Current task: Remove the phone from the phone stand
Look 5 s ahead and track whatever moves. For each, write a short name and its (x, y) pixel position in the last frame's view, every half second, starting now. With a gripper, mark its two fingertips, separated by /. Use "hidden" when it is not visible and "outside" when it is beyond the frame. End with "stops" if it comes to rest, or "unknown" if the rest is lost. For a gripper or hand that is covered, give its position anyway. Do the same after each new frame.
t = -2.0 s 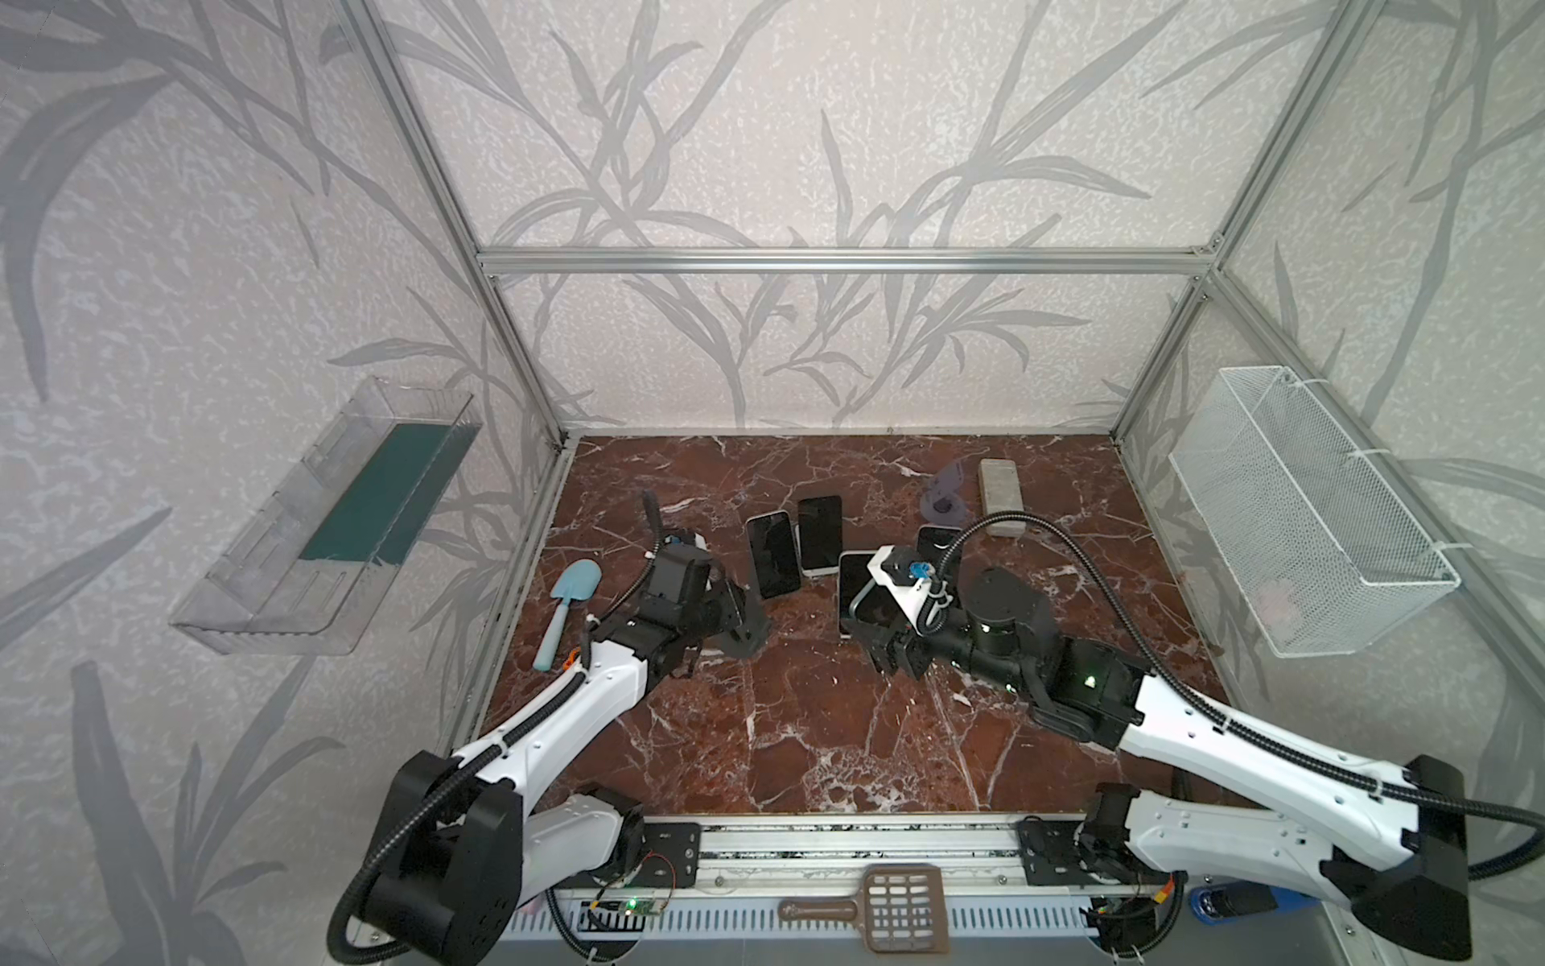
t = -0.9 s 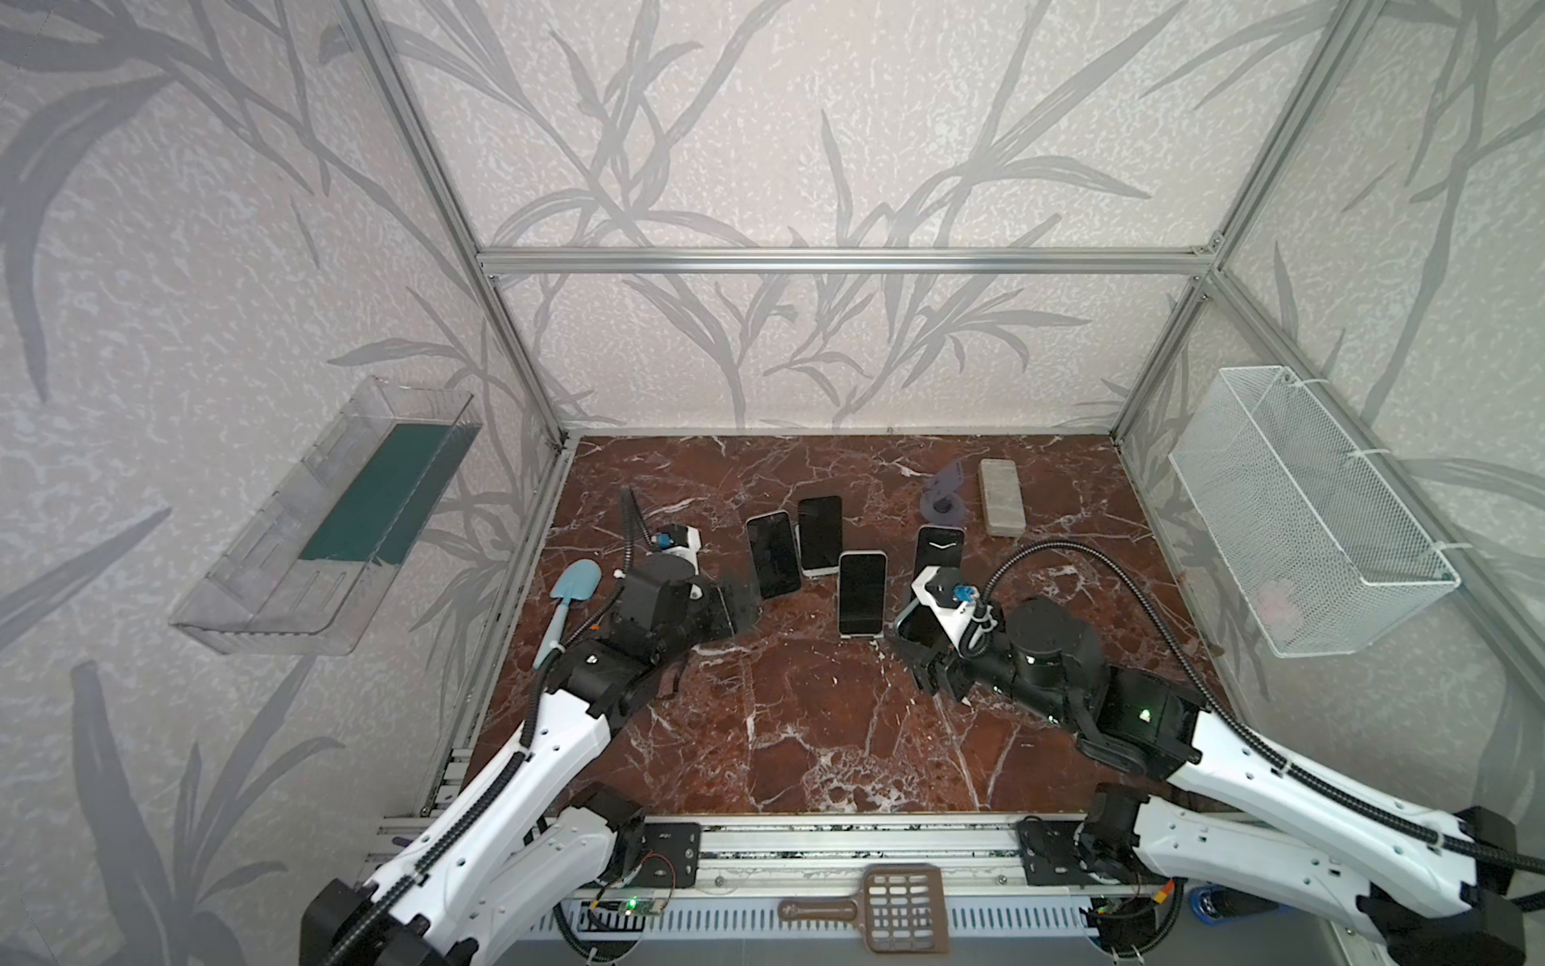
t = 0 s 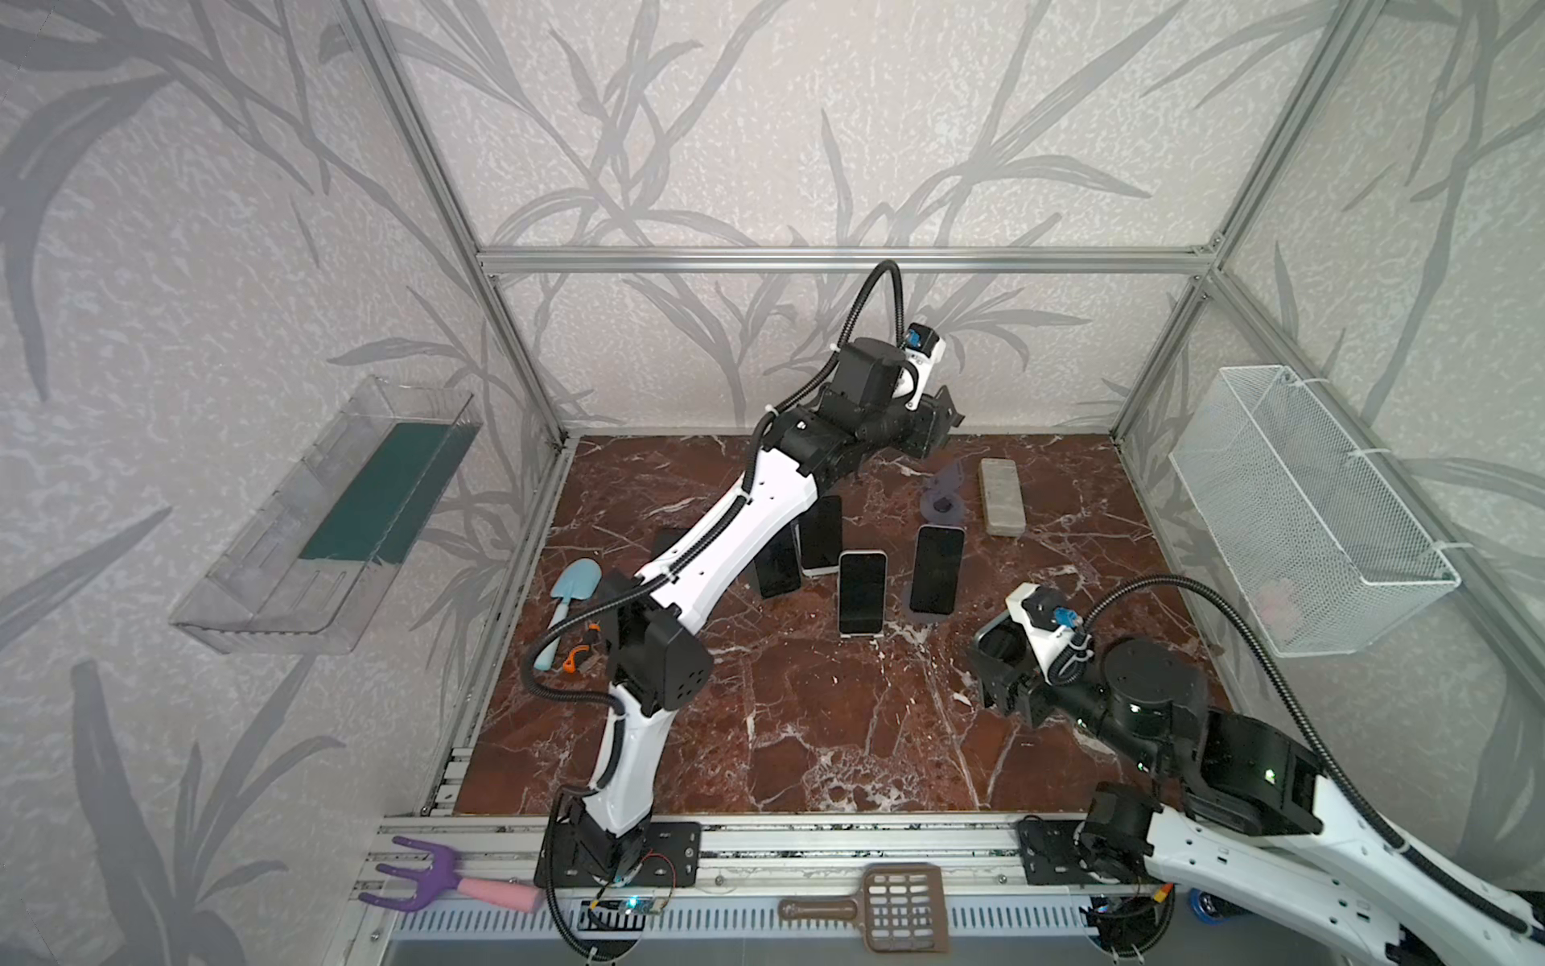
dark grey phone stand: (932, 423) (893, 442) (889, 469) (888, 494) stops
black phone: (1007, 645) (1002, 647) (999, 647) (1000, 647) (1002, 647) (1004, 650) (985, 642) (864, 657) (695, 669) (642, 667) (643, 672)
left gripper: (939, 430)/(939, 408) (898, 449)/(900, 427) (894, 475)/(898, 454) (891, 497)/(897, 478) (884, 502)/(905, 483) (881, 493)/(908, 473) (881, 447)/(893, 415) (734, 510)/(739, 444) (640, 599)/(613, 517) (611, 613)/(570, 531) (605, 616)/(562, 531)
right gripper: (978, 650)/(1019, 667) (970, 652)/(1014, 669) (968, 652)/(1011, 669) (969, 652)/(1012, 669) (970, 654)/(1014, 669) (973, 654)/(1016, 671) (956, 650)/(999, 664) (840, 671)/(886, 667) (673, 683)/(719, 669) (618, 681)/(666, 671) (619, 677)/(668, 674)

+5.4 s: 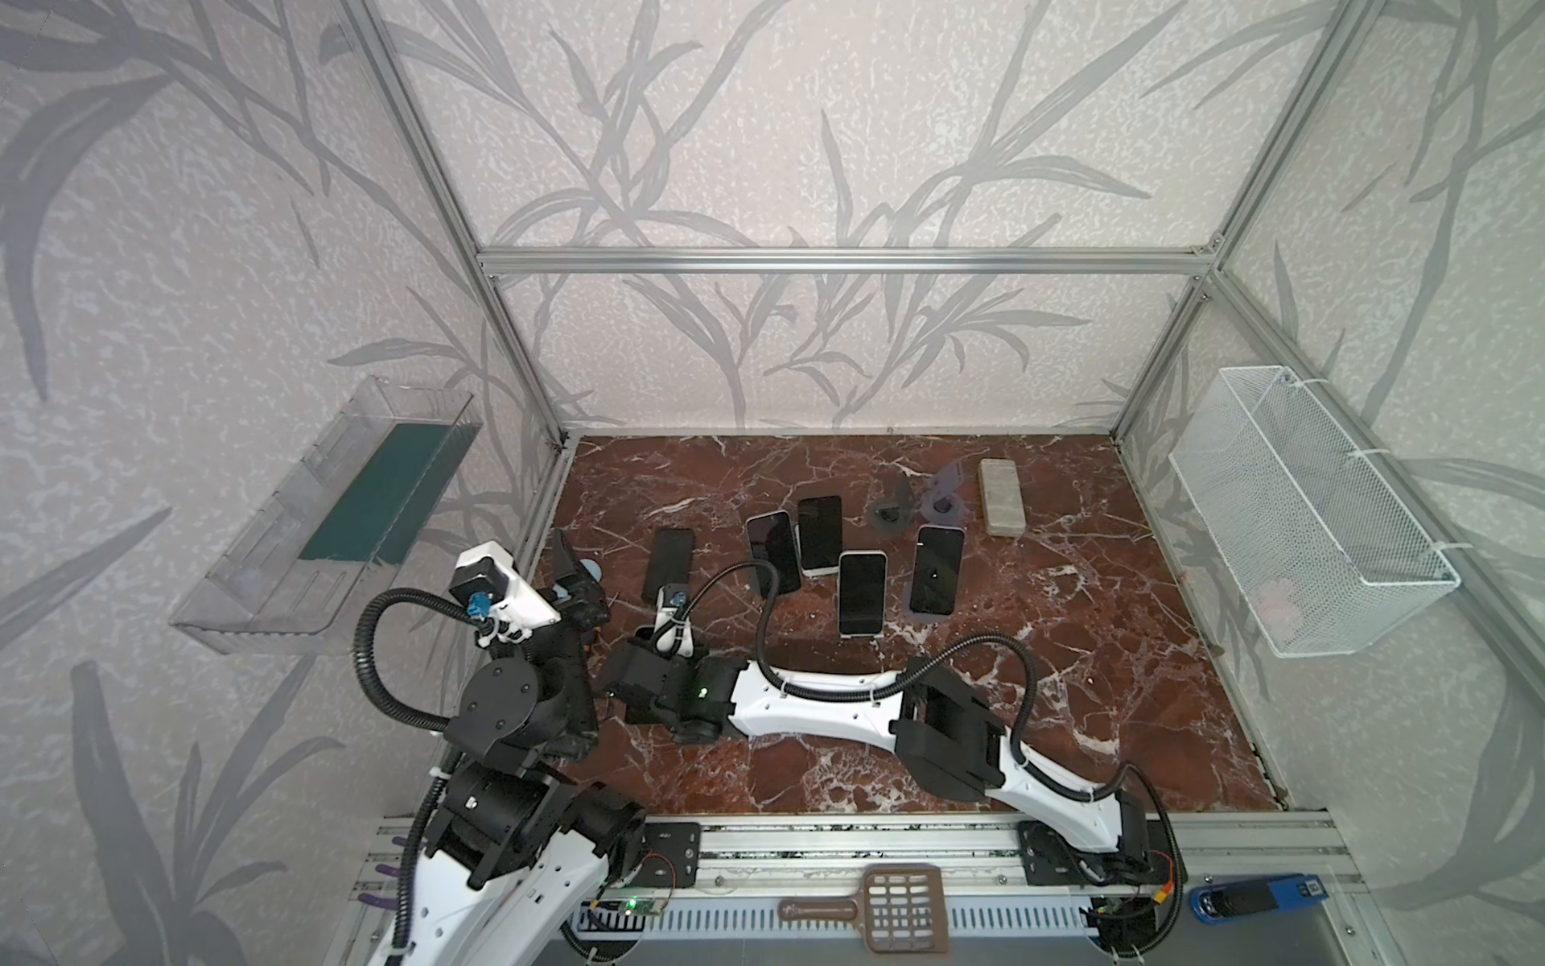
left gripper: (601, 618)/(555, 531) (603, 618)/(560, 531) (605, 618)/(563, 531) (607, 618)/(566, 530) (608, 616)/(569, 529) (612, 613)/(575, 529) (619, 610)/(584, 529) (663, 602)/(641, 528) (727, 590)/(722, 525) (802, 594)/(802, 535) (867, 611)/(869, 556)
right gripper: (620, 674)/(669, 676) (633, 669)/(681, 671) (650, 674)/(698, 677) (645, 673)/(693, 676) (639, 671)/(691, 674) (639, 671)/(697, 674) (643, 678)/(685, 656) (741, 670)/(739, 614) (881, 649)/(864, 594) (962, 659)/(946, 598) (978, 668)/(963, 605)

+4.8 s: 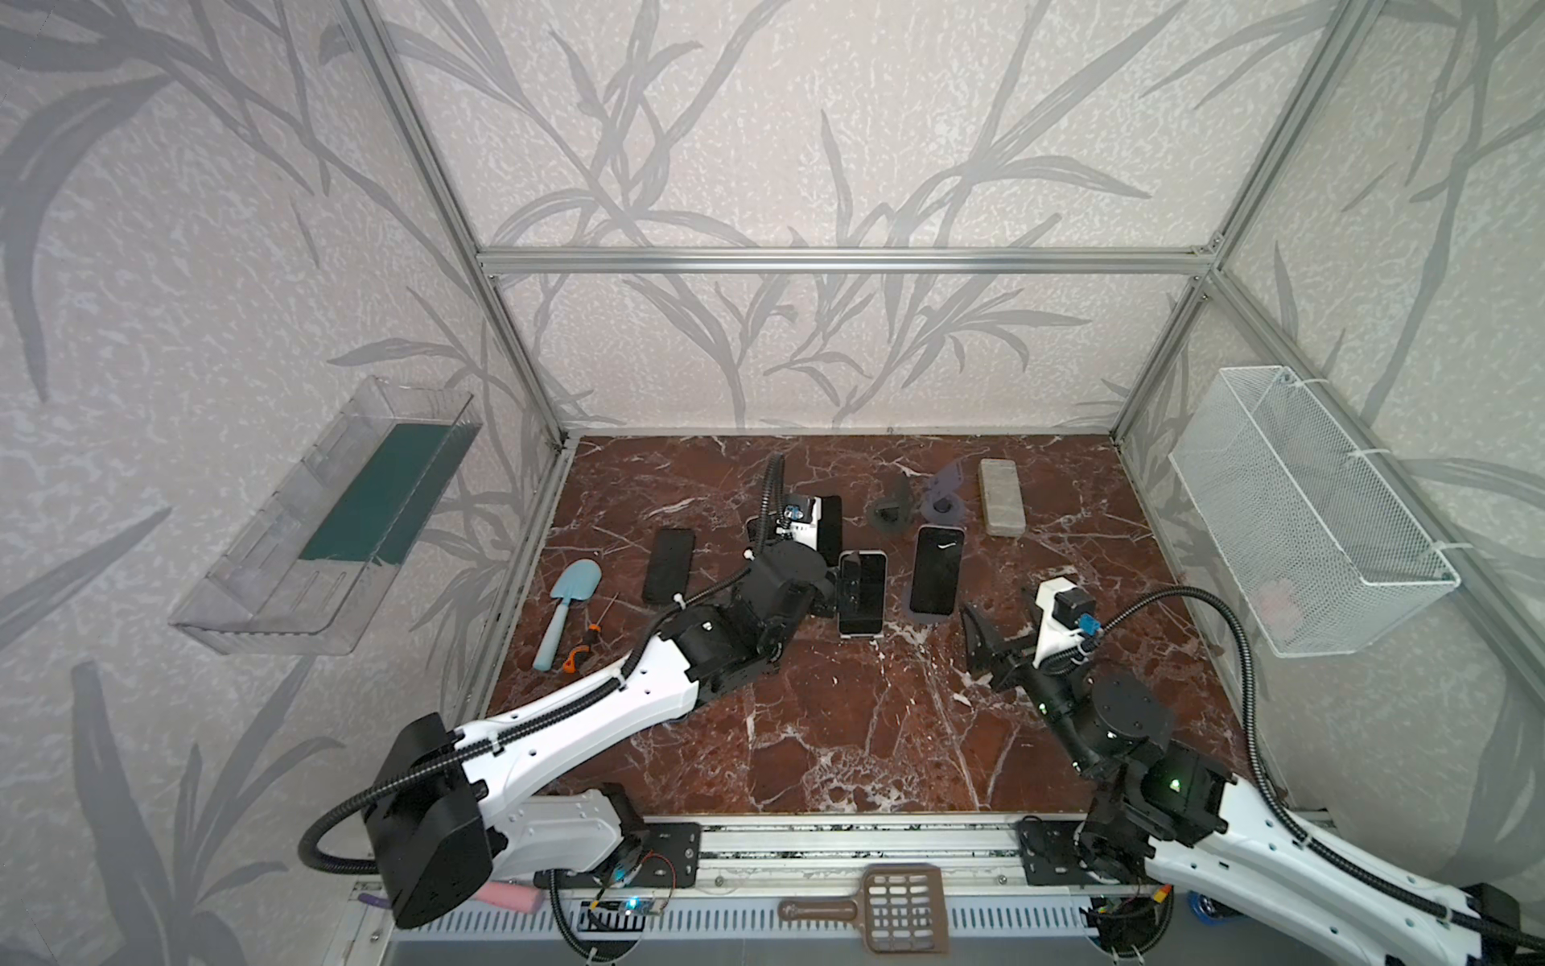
left gripper: (857, 611)/(857, 555) (881, 611)/(886, 558) (896, 604)/(845, 580) (896, 602)/(839, 588) (896, 598)/(833, 593) (894, 597)/(834, 594) (890, 597)/(836, 594) (887, 597)/(839, 594) (886, 597)/(840, 594) (890, 587)/(844, 584) (850, 567)/(804, 565)

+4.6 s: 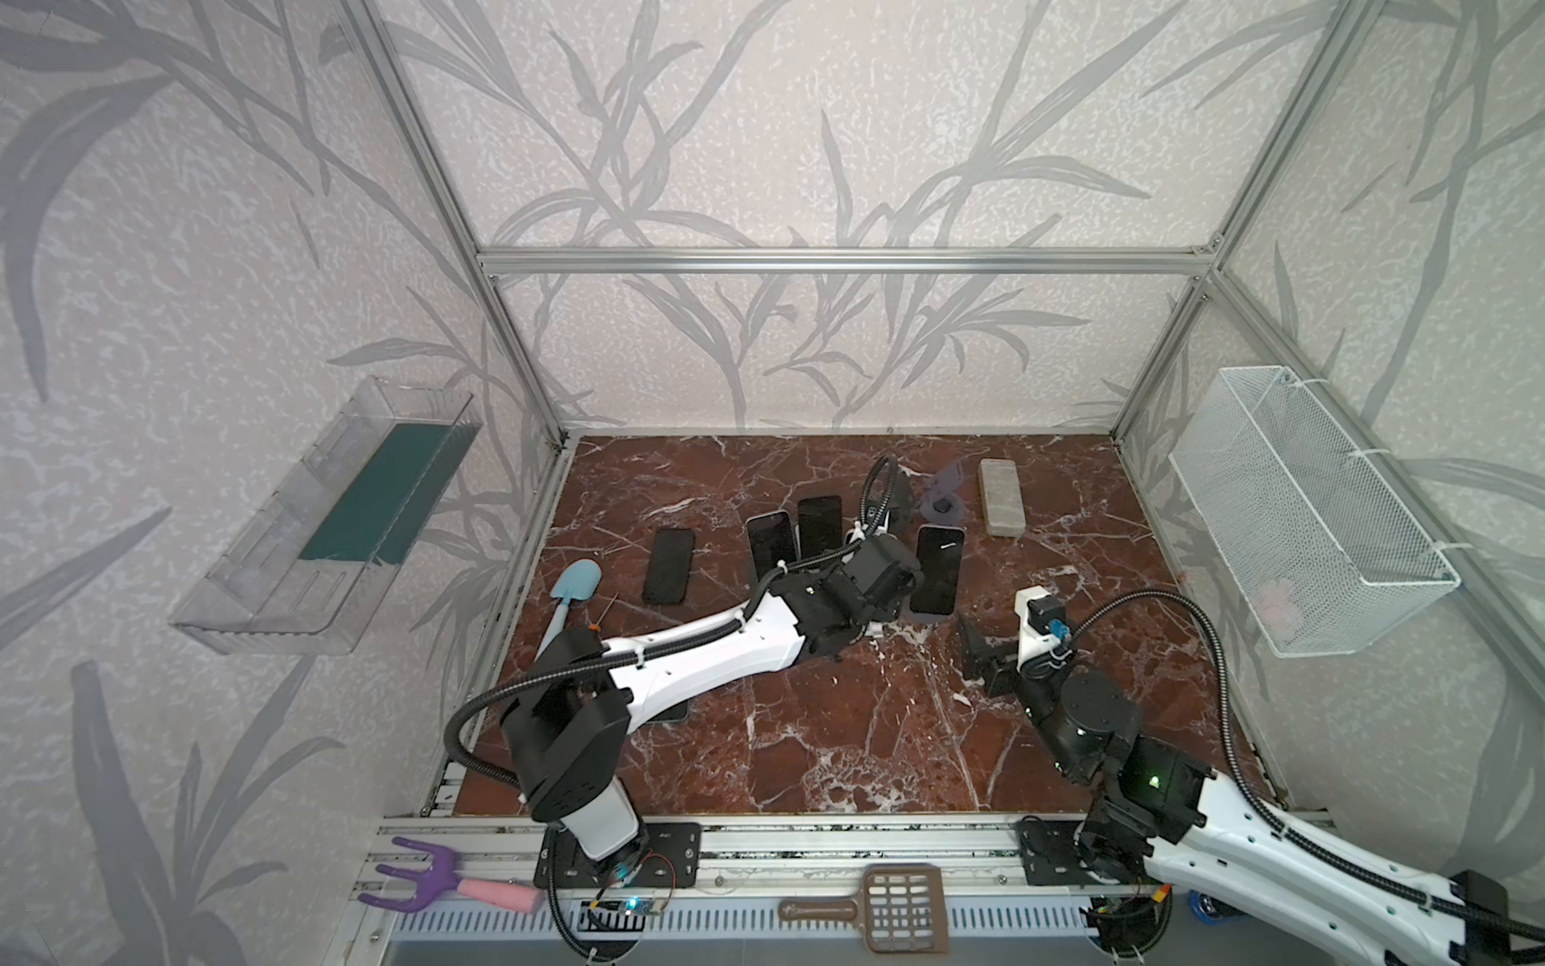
black phone with silver edge: hidden hidden (690, 517) (696, 530) (706, 539) (715, 545) (719, 553) stops
left gripper: (891, 584)/(845, 582) (840, 563)/(794, 560) (735, 522)/(690, 526) (720, 524)/(674, 529) (730, 529)/(684, 533) (739, 533)/(694, 535) (744, 539)/(700, 541) stops

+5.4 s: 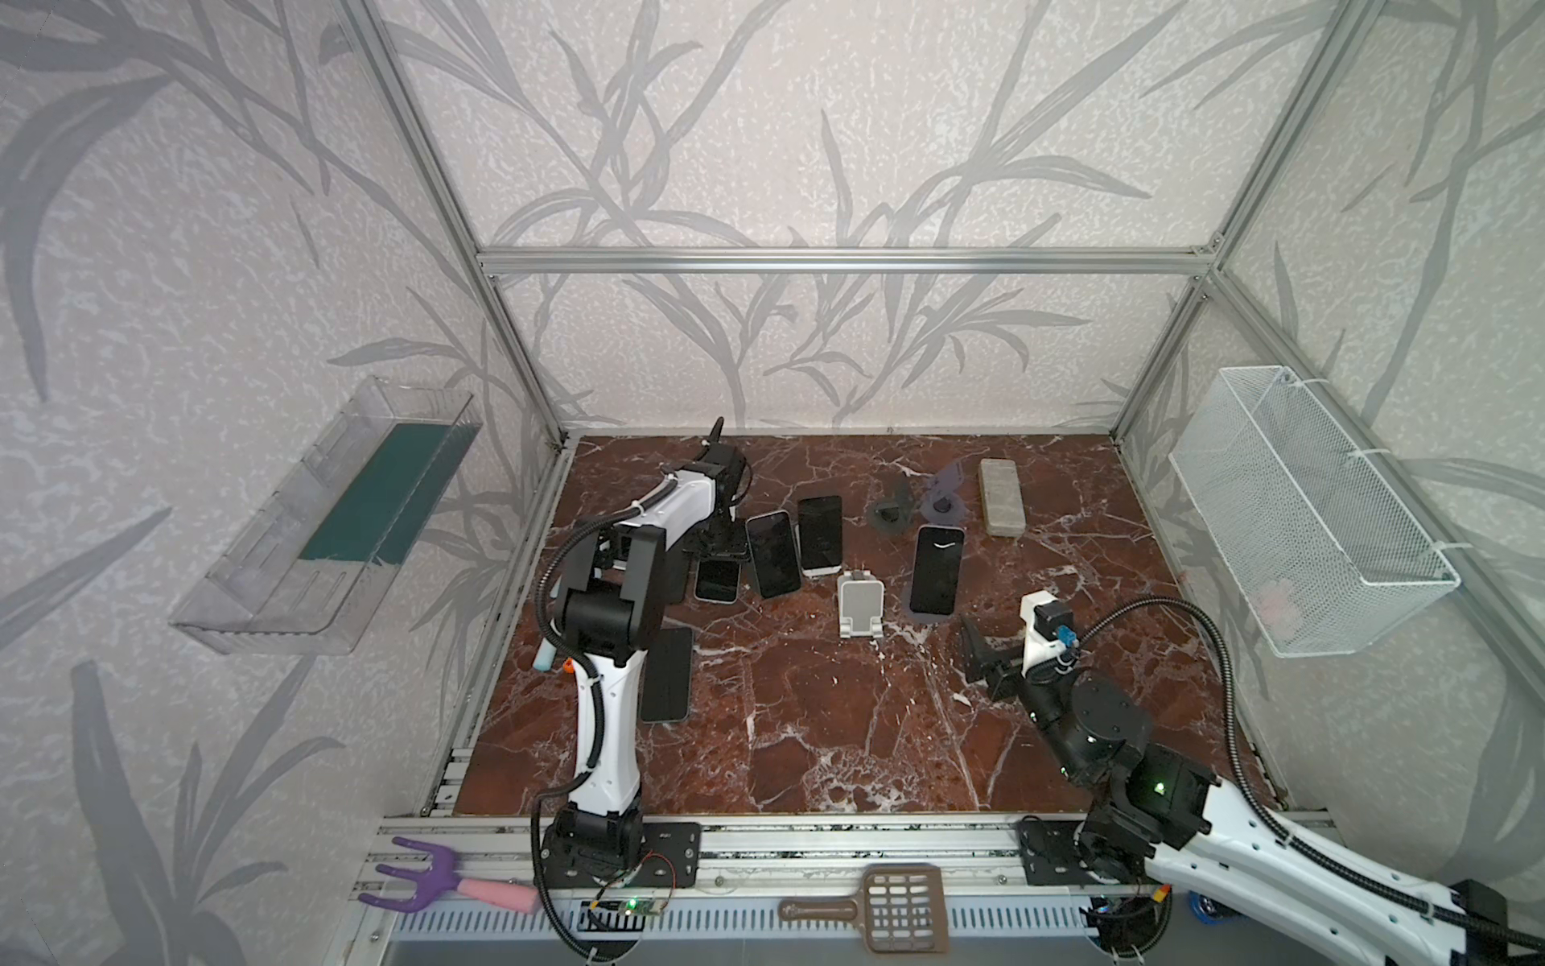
left gripper: (741, 548)/(700, 548) (741, 548)/(700, 548) (744, 548)/(700, 548) (746, 551)/(693, 551) (743, 545)/(689, 545) (741, 534)/(686, 534) (743, 536)/(686, 536) (788, 557)/(734, 546) (834, 541)/(785, 521) (827, 548)/(779, 529) (814, 551)/(760, 536)

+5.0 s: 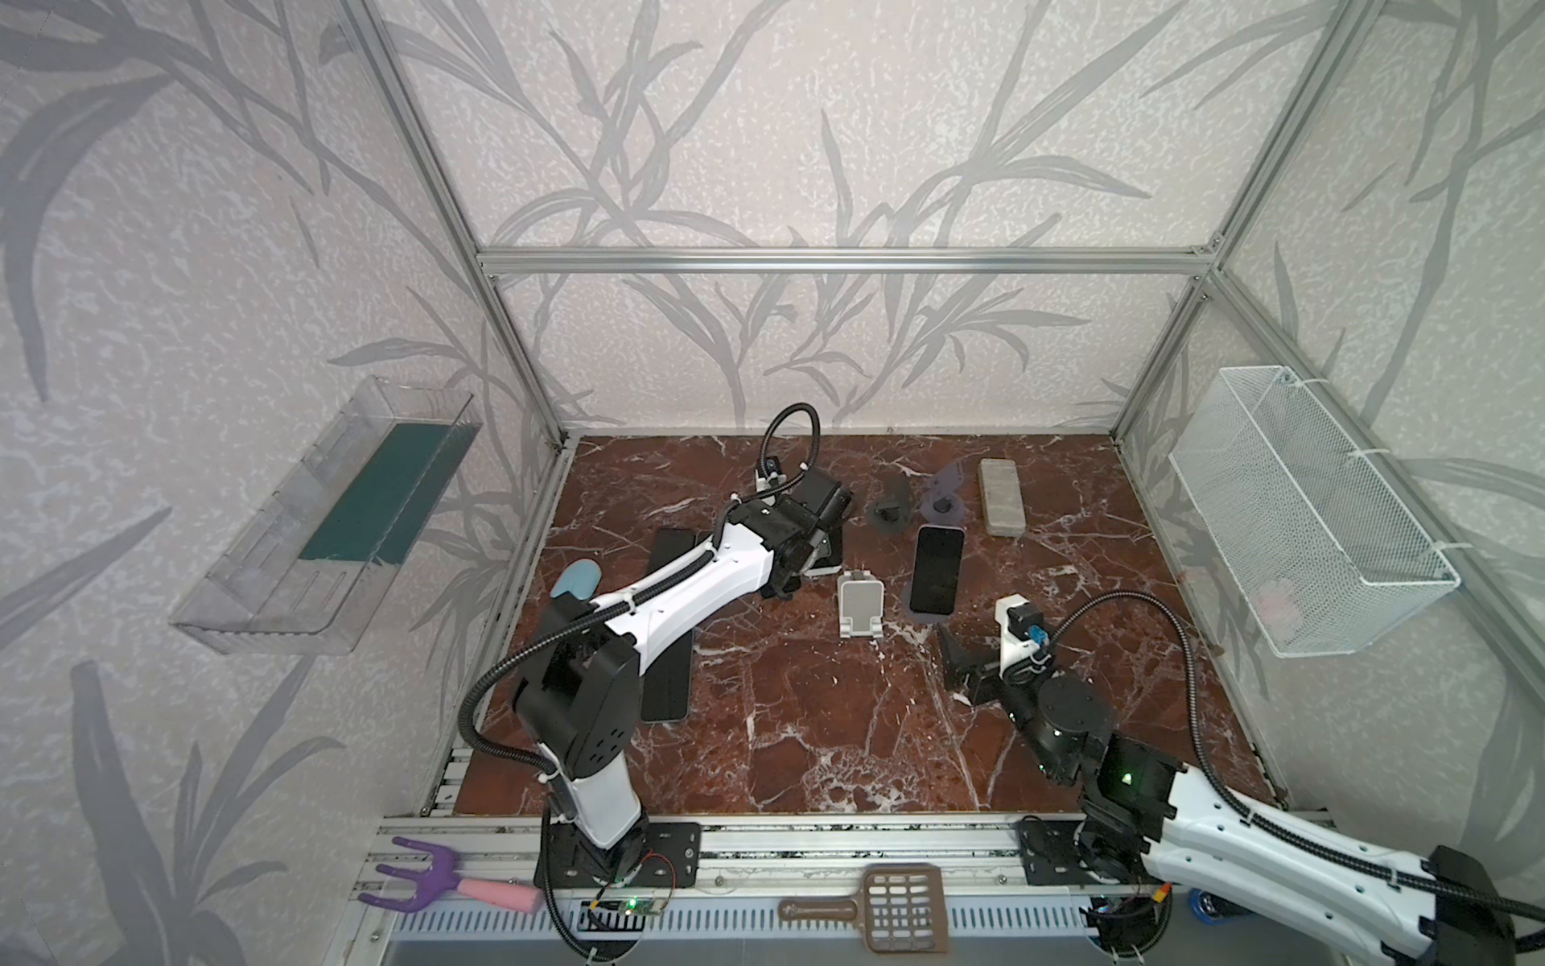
black phone: (772, 553) (772, 553) (772, 553) (772, 553) (772, 553) (772, 553) (773, 553) (777, 553) (776, 553) (770, 555) (741, 621)
left gripper: (814, 551)/(760, 536) (807, 551)/(751, 545) (804, 551)/(746, 553) (802, 551)/(746, 555) (800, 551)/(748, 556) (798, 551)/(750, 557) (797, 551)/(751, 558) (802, 551)/(753, 555) (801, 554)/(752, 553) (794, 558)/(746, 553) (768, 621)/(719, 616)

